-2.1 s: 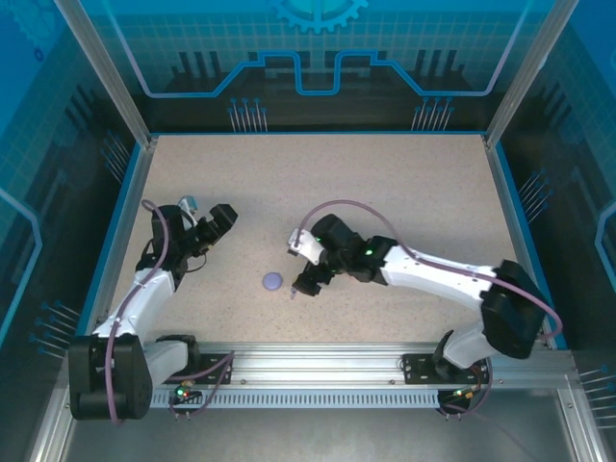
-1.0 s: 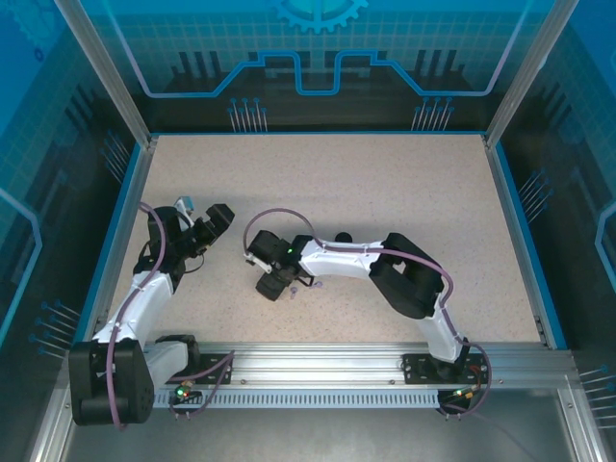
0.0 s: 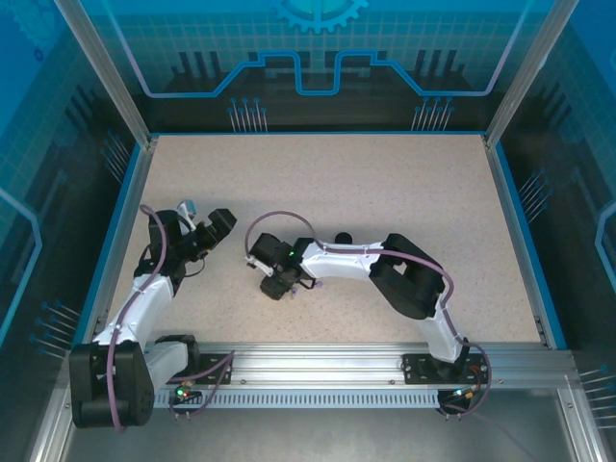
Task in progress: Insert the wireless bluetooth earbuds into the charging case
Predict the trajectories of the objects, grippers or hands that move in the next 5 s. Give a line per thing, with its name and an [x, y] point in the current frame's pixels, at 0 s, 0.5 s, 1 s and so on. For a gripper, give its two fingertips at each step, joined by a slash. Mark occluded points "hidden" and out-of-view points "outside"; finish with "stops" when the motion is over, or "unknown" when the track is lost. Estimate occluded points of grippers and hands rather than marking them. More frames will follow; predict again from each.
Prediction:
purple round charging case: hidden hidden [305, 258] hidden hidden hidden [306, 243] [303, 236] [300, 229] stops
robot's left gripper: [216, 235]/[234, 217] [240, 243]/[253, 230] [280, 256]/[291, 249] [299, 261]/[306, 257] [304, 261]/[308, 259] [306, 261]/[308, 260] [305, 248]/[306, 250] [300, 234]/[302, 238] stops
robot's right gripper: [272, 289]/[282, 276] [299, 277]/[306, 264] [304, 267]/[310, 252] [303, 263]/[309, 247] [304, 262]/[310, 246] [305, 265]/[313, 243] [323, 252]/[342, 220] [333, 236]/[352, 210] [320, 222]/[334, 198] [306, 230]/[318, 207] [305, 224]/[317, 204]

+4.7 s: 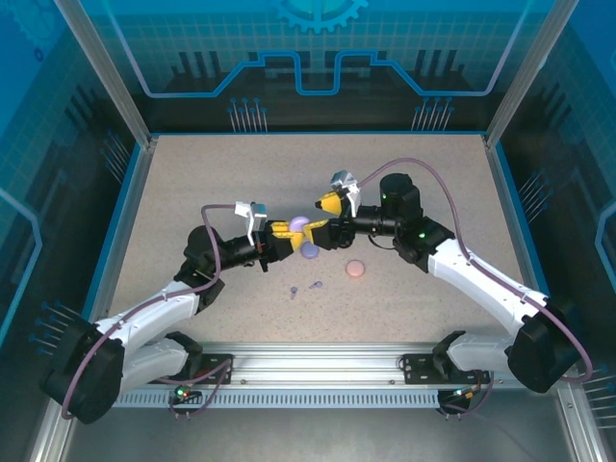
purple round charging case: [299, 227] [299, 227] [299, 226] [299, 226] [292, 228] [275, 232] [267, 232] stops
robot's left gripper: [301, 230]/[302, 235] [300, 230]/[302, 234] [300, 230]/[302, 234] [301, 232]/[302, 237] [296, 235]/[298, 240] [278, 238]/[281, 244] [270, 238]/[272, 244] stops
robot's right gripper: [305, 228]/[316, 206] [304, 221]/[316, 201] [303, 216]/[316, 196] [304, 212]/[317, 193] [322, 200]/[342, 187] [320, 254]/[339, 251] [284, 287]/[300, 282] [288, 291]/[300, 287] [290, 295]/[301, 291] [293, 297]/[302, 292] [287, 293]/[297, 288]

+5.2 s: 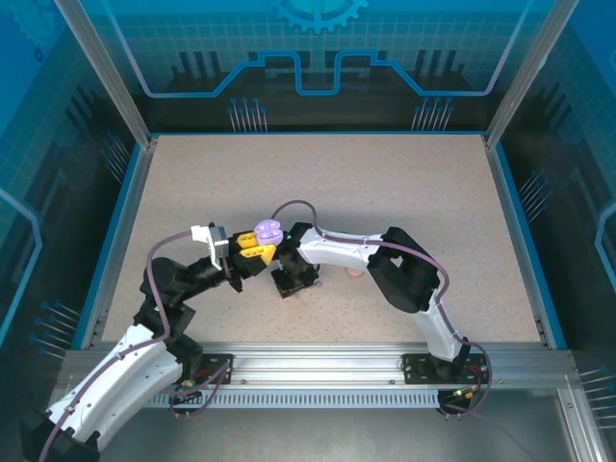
purple round charging case: [269, 232] [269, 232] [272, 230] [283, 226] [293, 224] [295, 225] [295, 225] [295, 225] [295, 226] [295, 226] hidden
robot's left gripper: [271, 239]/[274, 244] [271, 238]/[273, 244] [271, 237]/[274, 243] [283, 229]/[286, 235] [296, 231]/[298, 236] stops
robot's right gripper: [288, 294]/[298, 290] [291, 293]/[298, 290] [303, 270]/[309, 267] [315, 226]/[321, 222] [303, 221]/[309, 215] [294, 221]/[299, 216] [292, 221]/[298, 216] [290, 220]/[295, 215] stops

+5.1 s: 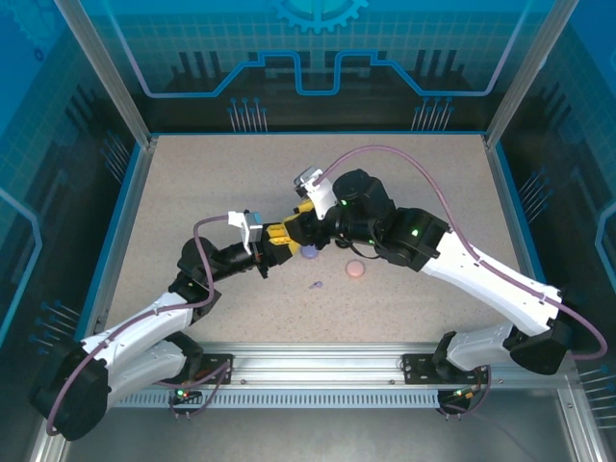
purple round charging case: hidden [291, 226] [286, 228] [281, 230] stops
purple earbud: hidden [286, 228] [281, 231] [276, 233] stops
robot's left gripper: [298, 231]/[300, 237] [292, 231]/[294, 237] [287, 233]/[290, 239] [283, 235]/[285, 241] stops
robot's right gripper: [286, 222]/[297, 212] [337, 213]/[371, 198] [352, 242]/[382, 241] [324, 270]/[351, 266] [316, 271]/[341, 267] [308, 281]/[330, 276] [312, 285]/[332, 278] [319, 289]/[335, 283] [311, 282]/[328, 276] [312, 285]/[325, 279] [314, 286]/[323, 282]

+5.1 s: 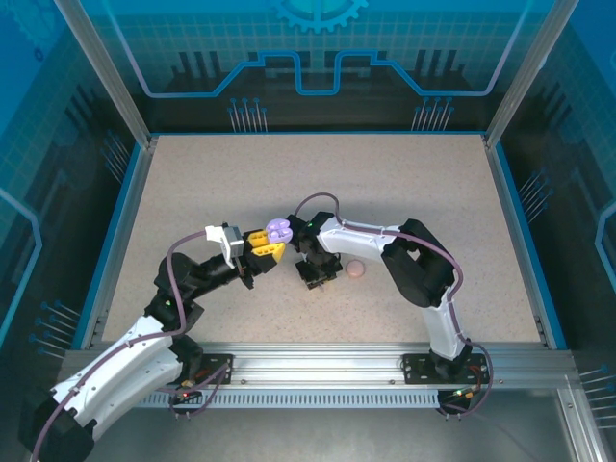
purple round charging case: [279, 231] [279, 231] [294, 227] [308, 220] [311, 218] stops
purple earbud: [274, 234] [274, 234] [290, 229] [304, 222] stops
robot's left gripper: [280, 237]/[283, 243] [281, 237]/[283, 243] [293, 233]/[296, 238] [309, 224]/[312, 229] [313, 223]/[316, 228] stops
robot's right gripper: [315, 286]/[323, 283] [319, 283]/[325, 280] [336, 233]/[342, 232] [342, 213]/[347, 213] [320, 207]/[326, 207] [319, 206]/[324, 206] [319, 209]/[324, 209] [321, 210]/[326, 210] [319, 207]/[324, 207] stops

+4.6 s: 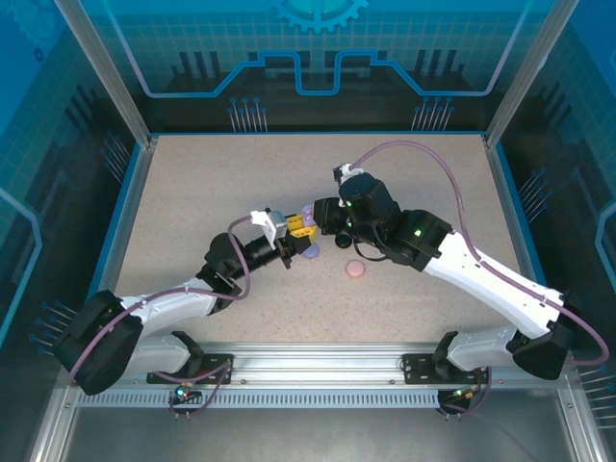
purple round charging case: [312, 217] [312, 217] [312, 216] [311, 215] hidden hidden [310, 231] [309, 252] [308, 280] stops
robot's left gripper: [312, 221]/[316, 226] [313, 221]/[316, 226] [312, 220]/[316, 225] [312, 221]/[316, 226] [313, 222]/[316, 227] [313, 222]/[316, 228] [314, 226]/[316, 231] [306, 259]/[309, 261] [302, 294]/[306, 294] [304, 290]/[314, 290] [285, 274]/[306, 277]
robot's right gripper: [318, 207]/[323, 207] [316, 207]/[322, 207] [312, 211]/[325, 210] [321, 203]/[349, 196] [297, 222]/[314, 215] [300, 219]/[315, 208] [324, 216]/[346, 204] [373, 226]/[403, 222] [377, 226]/[406, 224] [378, 227]/[409, 225] [396, 221]/[433, 220]

